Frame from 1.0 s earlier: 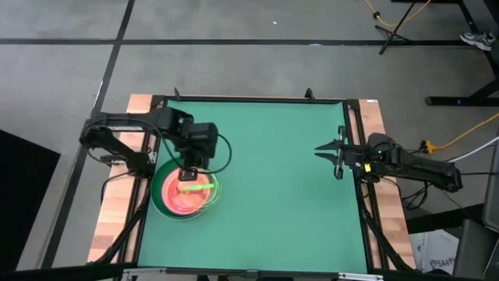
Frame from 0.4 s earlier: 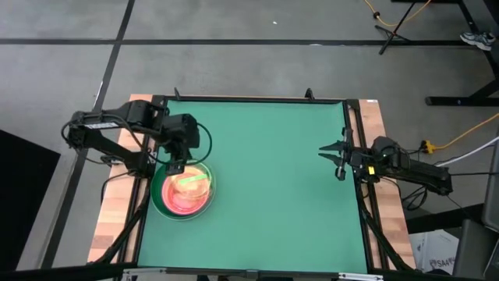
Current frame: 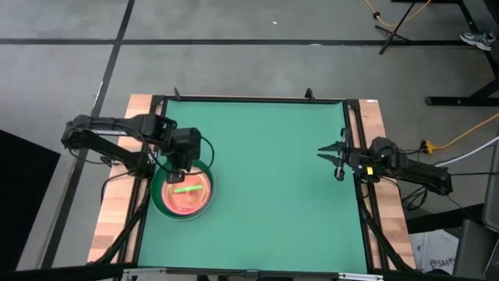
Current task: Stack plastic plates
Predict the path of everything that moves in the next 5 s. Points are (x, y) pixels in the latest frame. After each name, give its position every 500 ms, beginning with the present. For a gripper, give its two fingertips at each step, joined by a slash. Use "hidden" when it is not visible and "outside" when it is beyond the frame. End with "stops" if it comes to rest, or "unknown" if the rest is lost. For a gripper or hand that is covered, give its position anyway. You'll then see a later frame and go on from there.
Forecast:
robot's left gripper: (189, 168)/(189, 168) (187, 177)/(187, 177) (187, 175)/(187, 175) (185, 174)/(185, 174) (184, 172)/(185, 175) (188, 171)/(188, 174) (197, 163)/(197, 166) (190, 137)/(190, 141) (173, 125)/(173, 130) (182, 132)/(183, 137) (189, 140)/(189, 144)

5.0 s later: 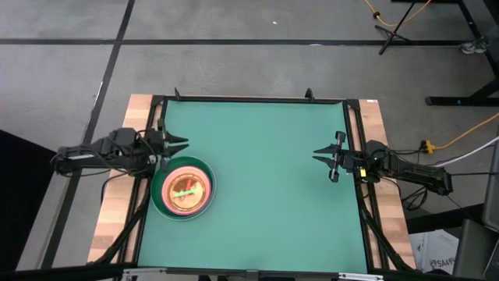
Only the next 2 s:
robot's left gripper: (189, 140)/(189, 144) (197, 146)/(197, 149) stops

